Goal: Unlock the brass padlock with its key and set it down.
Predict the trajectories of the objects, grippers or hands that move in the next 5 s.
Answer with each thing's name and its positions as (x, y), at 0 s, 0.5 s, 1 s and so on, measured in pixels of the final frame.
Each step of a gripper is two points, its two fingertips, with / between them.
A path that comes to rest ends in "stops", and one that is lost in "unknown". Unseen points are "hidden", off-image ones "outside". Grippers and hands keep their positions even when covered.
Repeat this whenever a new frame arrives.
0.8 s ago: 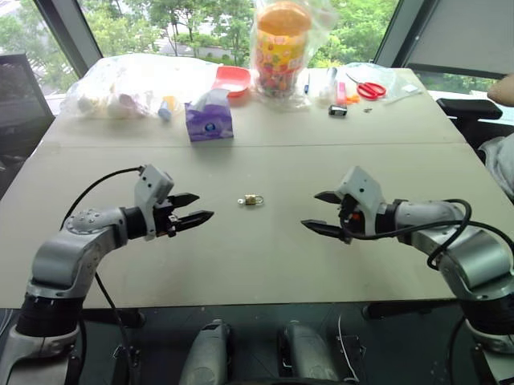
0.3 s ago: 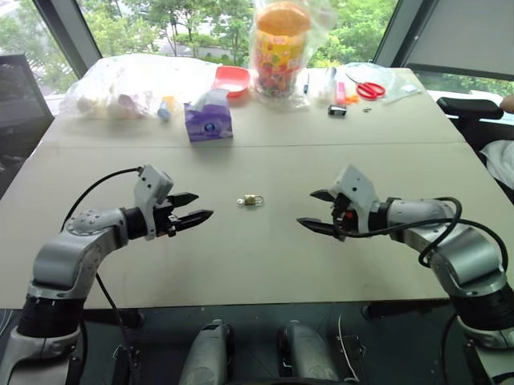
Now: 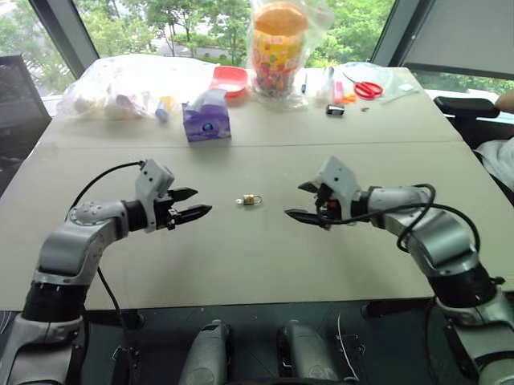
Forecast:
brass padlock: (253, 200) (251, 199) (249, 198) (251, 178) (252, 171) (249, 171) (248, 168) stops
small silver key: (242, 201) (240, 199) (237, 198) (239, 179) (239, 171) (236, 172) (235, 168) (237, 166) (239, 171) (237, 169) hidden
left gripper: (198, 192)/(212, 207) (197, 199)/(210, 215) (195, 206)/(208, 224) (223, 172)/(234, 184) (238, 166)/(242, 169) (237, 167)/(239, 169) (234, 165)/(239, 169) (237, 165)/(240, 168) (240, 171)/(241, 173) (237, 166)/(241, 171) (243, 162)/(245, 167)
right gripper: (297, 187)/(284, 212) (274, 190)/(266, 207) (251, 193)/(247, 202) (248, 173)/(246, 183) (249, 166)/(247, 177) (246, 166)/(244, 177) (245, 162)/(244, 174) (247, 160)/(246, 171) (248, 164)/(247, 175) (246, 163)/(245, 174) (246, 160)/(245, 171)

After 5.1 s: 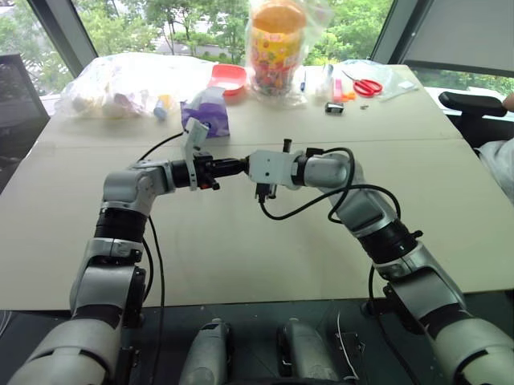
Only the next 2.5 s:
brass padlock: (251, 165) (251, 166) (252, 166) (252, 169) (263, 187) (271, 207)
left gripper: (245, 162)/(247, 166) (246, 162)/(248, 166) (248, 162)/(250, 166) (247, 163)/(250, 167) (260, 181)/(262, 184) (269, 196)/(271, 199)
right gripper: (246, 160)/(245, 171) (258, 151)/(249, 168) (270, 142)/(253, 165) (279, 139)/(256, 167) (299, 168)/(280, 198) (315, 191)/(299, 223)

